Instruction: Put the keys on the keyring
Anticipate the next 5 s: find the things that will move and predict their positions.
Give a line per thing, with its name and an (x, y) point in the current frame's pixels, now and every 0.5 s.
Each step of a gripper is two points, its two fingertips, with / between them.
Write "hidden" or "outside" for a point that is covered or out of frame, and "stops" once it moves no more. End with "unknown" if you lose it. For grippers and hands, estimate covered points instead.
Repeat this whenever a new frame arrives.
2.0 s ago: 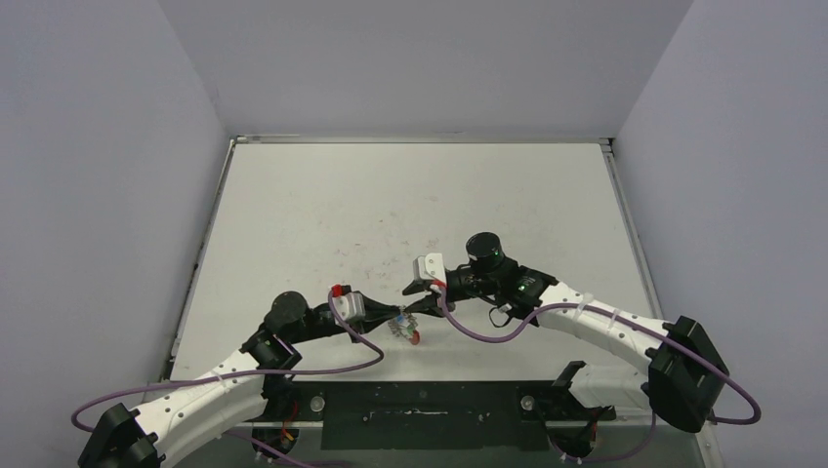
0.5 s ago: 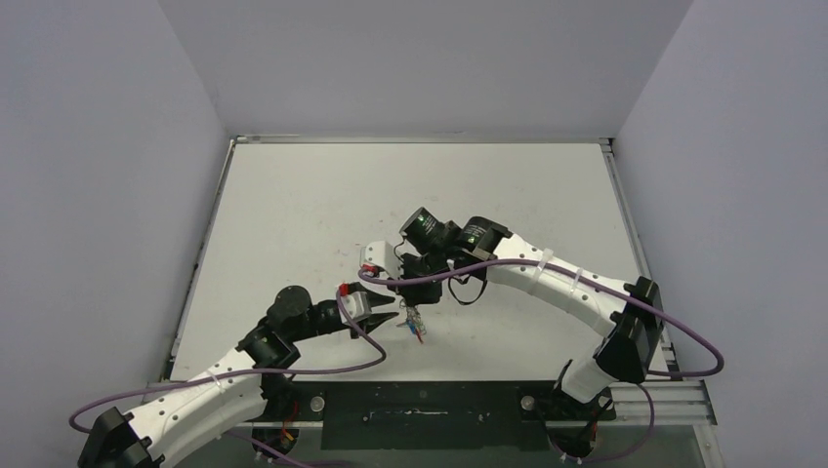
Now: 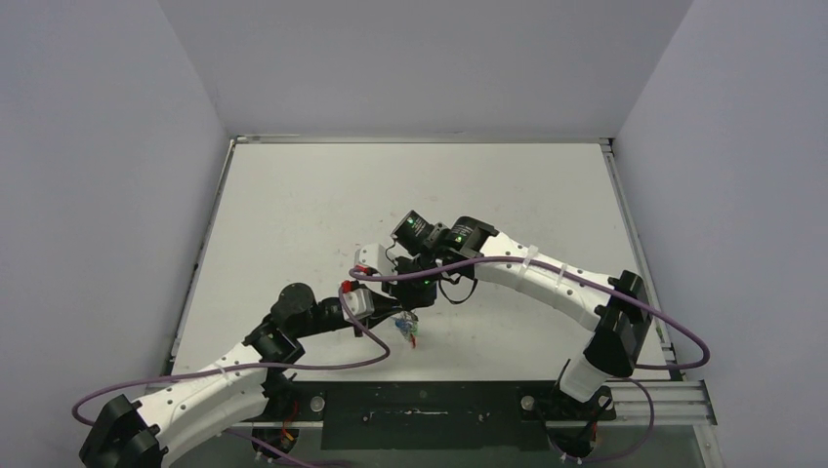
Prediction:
robot's right gripper: (405, 309)/(405, 306) (405, 309)/(405, 306) (408, 305)/(412, 276) (411, 317)/(410, 287) (405, 311)/(404, 294) (405, 307)/(405, 304) stops

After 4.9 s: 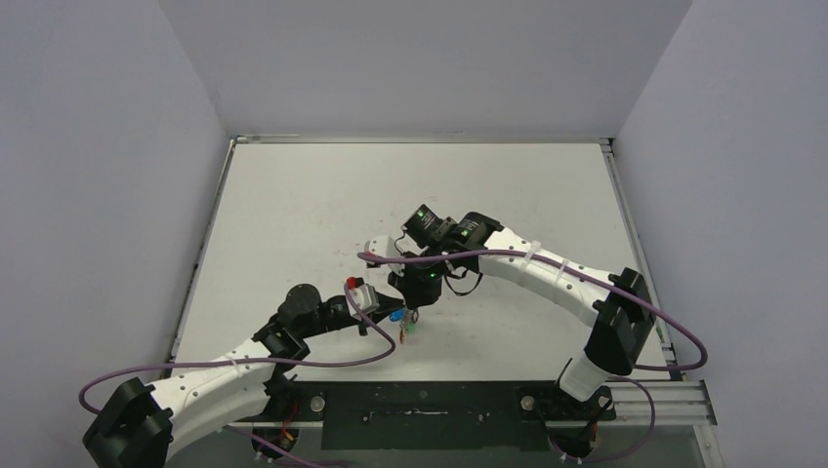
robot's right gripper: (409, 308)/(409, 304) (414, 305)/(414, 283) (407, 304)/(405, 289) (405, 305)/(403, 298) (405, 300)/(404, 298) (414, 304)/(414, 301) (416, 308)/(416, 305) stops

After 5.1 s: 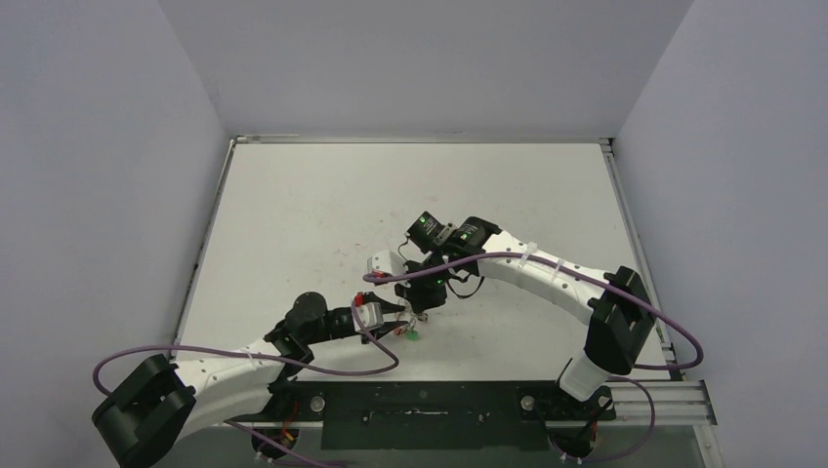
blue-headed key: hidden hidden hidden (404, 284) (403, 289) (402, 297) hidden (393, 299) stops
robot's right gripper: (415, 311)/(414, 309) (413, 312)/(413, 309) (414, 314)/(413, 311) (412, 313)/(411, 304) (422, 306)/(421, 278) (414, 309)/(412, 296) (413, 306)/(413, 303) (417, 308)/(416, 302) (417, 307)/(416, 293) (410, 307)/(409, 296) (408, 309)/(407, 295)

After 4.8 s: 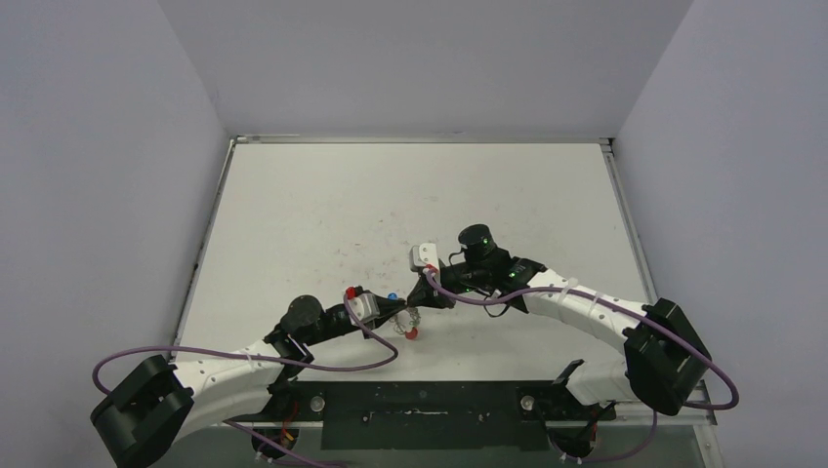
blue-headed key: (392, 297) (392, 296) (395, 301) (400, 309) (405, 316) hidden hidden hidden hidden (389, 301) hidden

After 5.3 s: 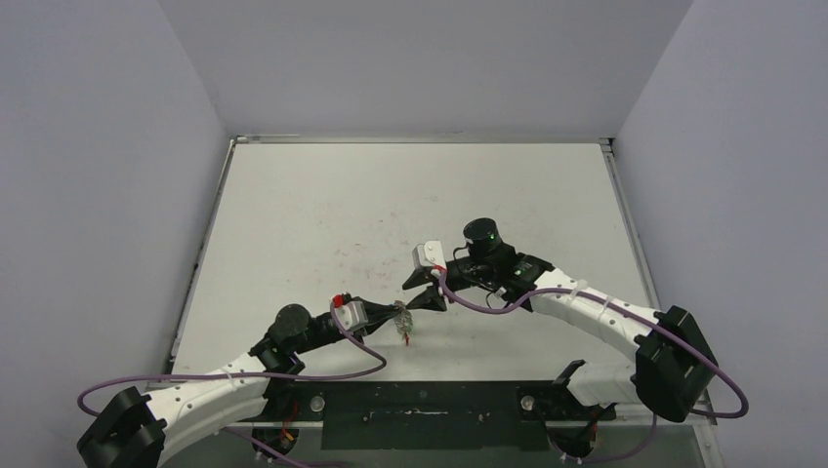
robot's right gripper: (405, 305)/(402, 288) (403, 307)/(401, 295) (402, 310)/(400, 301) (402, 312)/(401, 309) (407, 307)/(406, 304) (407, 308)/(406, 304) (406, 308)/(406, 305) (406, 307)/(405, 304) (404, 302)/(403, 299) stops

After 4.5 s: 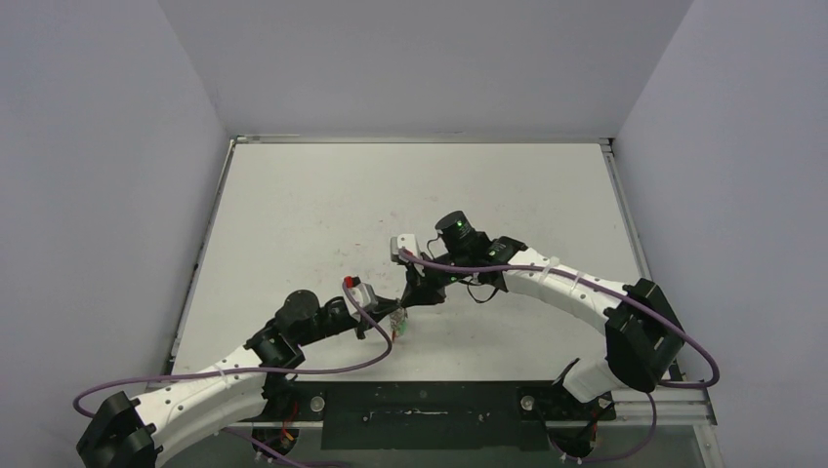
large metal keyring with red clasp: (399, 323) (399, 323) (400, 323) (401, 309) (403, 291) (405, 273) stops
blue-headed key: hidden hidden (392, 317) (390, 309) (388, 298) (386, 288) stops
green-headed key: (401, 328) (402, 328) (403, 327) (406, 310) (409, 289) (412, 268) stops
robot's left gripper: (397, 302)/(398, 304) (397, 302)/(398, 305) (396, 300)/(398, 302) (398, 297)/(399, 300) (403, 264)/(405, 266) (363, 210)/(395, 225) (283, 228)/(324, 229) (269, 262)/(309, 260) (266, 253)/(305, 252) (266, 246)/(304, 245) (264, 246)/(302, 244)
robot's right gripper: (402, 304)/(402, 301) (402, 308)/(401, 297) (414, 305)/(415, 275) (418, 302)/(421, 265) (429, 296)/(438, 254) (447, 277)/(465, 244) (505, 250)/(542, 240) (527, 268)/(566, 264) (531, 251)/(571, 250) (527, 235)/(566, 233) (524, 237)/(562, 237)

